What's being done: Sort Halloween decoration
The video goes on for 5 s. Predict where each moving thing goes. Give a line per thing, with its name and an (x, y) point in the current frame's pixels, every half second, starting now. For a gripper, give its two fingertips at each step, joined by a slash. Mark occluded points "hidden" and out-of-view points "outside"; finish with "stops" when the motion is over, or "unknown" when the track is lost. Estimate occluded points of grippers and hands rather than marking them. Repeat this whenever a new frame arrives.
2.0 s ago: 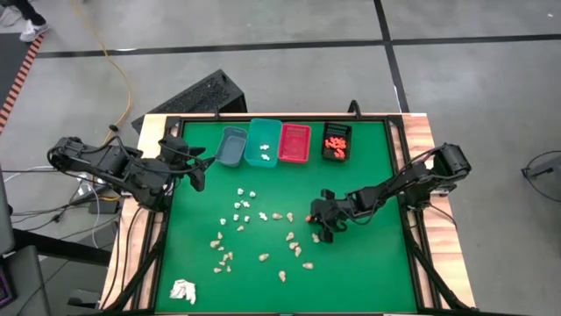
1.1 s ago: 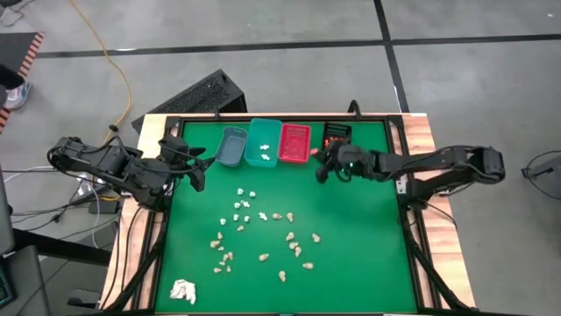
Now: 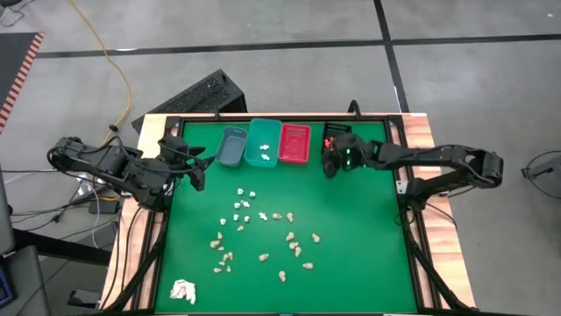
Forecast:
beige miniature skull: (316, 238) (316, 238) (316, 238) (316, 237) (316, 236) (311, 214) (305, 187) (299, 157) (291, 150) (287, 154) (287, 154)
robot's right gripper: (320, 162)/(326, 156) (317, 215)/(320, 207) (314, 236)/(317, 228) (311, 242)/(315, 234) (315, 242)/(318, 238) (316, 237)/(318, 233) (306, 192)/(308, 189) (292, 146)/(295, 143) (294, 144)/(299, 140) (284, 161)/(289, 152) (284, 208)/(286, 197)

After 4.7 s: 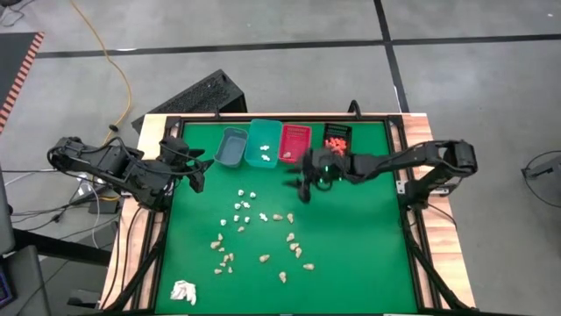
beige miniature skull: (290, 217) (290, 217) (290, 217) (290, 214) (285, 209) (285, 177) (288, 138) (289, 142) stops
robot's right gripper: (282, 185)/(285, 175) (286, 212)/(289, 201) (288, 221)/(293, 213) (290, 216)/(293, 213) (282, 217)/(283, 214) (282, 174)/(284, 171) (288, 141)/(289, 139) (290, 141)/(294, 137) (277, 180)/(279, 172) (275, 210)/(275, 201) (273, 221)/(275, 212)

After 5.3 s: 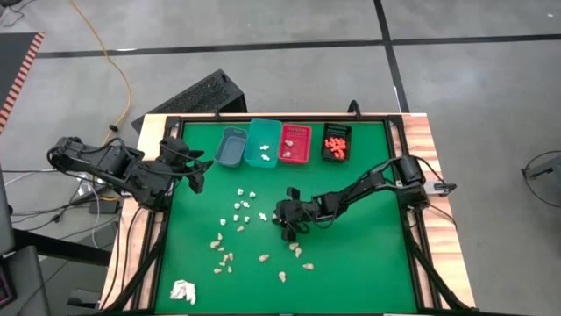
beige miniature skull: (277, 216) (277, 214) (279, 169) (290, 142) (297, 137) hidden hidden hidden hidden (295, 138) (295, 138)
beige miniature skull: hidden hidden (290, 236) (290, 236) (290, 236) (290, 236) (290, 236) (290, 236) (290, 236) (289, 231) (288, 218)
robot's right gripper: (274, 219)/(275, 211) (275, 217)/(275, 214) (272, 174)/(273, 172) (287, 139)/(289, 137) (297, 139)/(299, 137) (294, 142)/(300, 136) (281, 159)/(284, 152) (286, 227)/(285, 217) (284, 242)/(281, 232) (290, 241)/(289, 232) (292, 235)/(292, 230)

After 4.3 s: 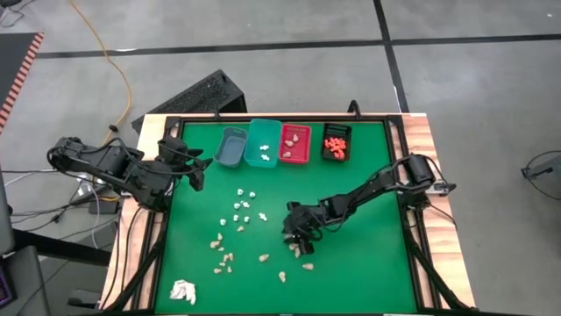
beige miniature skull: (290, 236) (288, 223) (287, 210) (285, 197) hidden hidden hidden hidden (302, 154) stops
robot's right gripper: (288, 243)/(286, 234) (292, 236)/(292, 229) (289, 234)/(289, 230) (281, 196)/(282, 192) (290, 149)/(292, 146) (294, 147)/(299, 142) (285, 171)/(287, 163) (292, 227)/(289, 216) (294, 239)/(290, 229) (290, 248)/(287, 237) (294, 246)/(292, 236)

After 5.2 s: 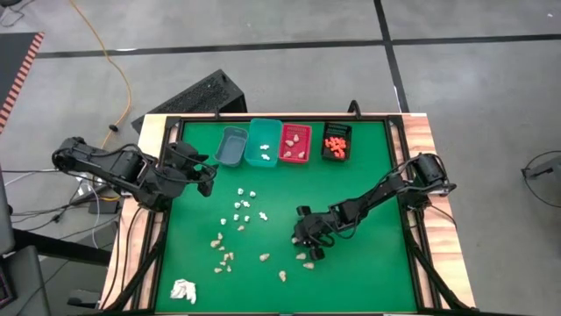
beige miniature skull: (295, 240) (291, 208) (287, 176) (286, 159) (287, 153) stops
beige miniature skull: (302, 256) (302, 256) (302, 256) (302, 256) (302, 256) (302, 256) (302, 256) (302, 255) (302, 253) (299, 242) (293, 202)
robot's left gripper: (210, 157)/(219, 165) (211, 157)/(220, 165) (209, 156)/(217, 165) (192, 144)/(199, 153) (187, 141)/(195, 150) (188, 143)/(195, 152) stops
robot's right gripper: (294, 242)/(293, 235) (292, 235)/(291, 232) (281, 185)/(282, 183) (291, 148)/(293, 145) (293, 146)/(298, 140) (283, 206)/(283, 198) (295, 243)/(295, 234) (301, 258)/(300, 249) (301, 256)/(301, 249) (300, 250)/(300, 247) (288, 201)/(288, 198)

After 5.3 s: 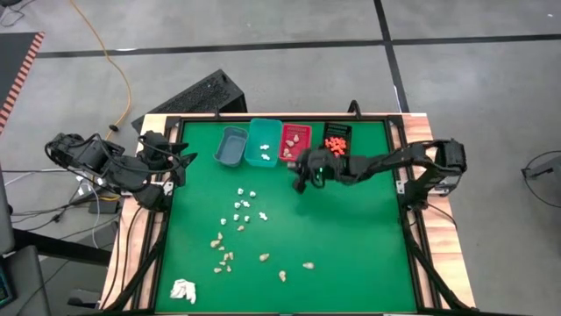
beige miniature skull: (292, 164) (291, 155) (290, 147) (296, 149) stops
beige miniature skull: (308, 266) (308, 266) (308, 266) (308, 266) (308, 266) (308, 262) (303, 248) (298, 235) (294, 198) (293, 150) (294, 142)
robot's right gripper: (289, 166)/(291, 163) (295, 149)/(299, 145) (286, 178)/(289, 170) (294, 246)/(294, 237) (304, 265)/(305, 255) (309, 267)/(311, 258) (309, 265)/(311, 262) (306, 257)/(306, 253) (290, 197)/(291, 193) (292, 145)/(294, 142) (292, 146)/(298, 140)

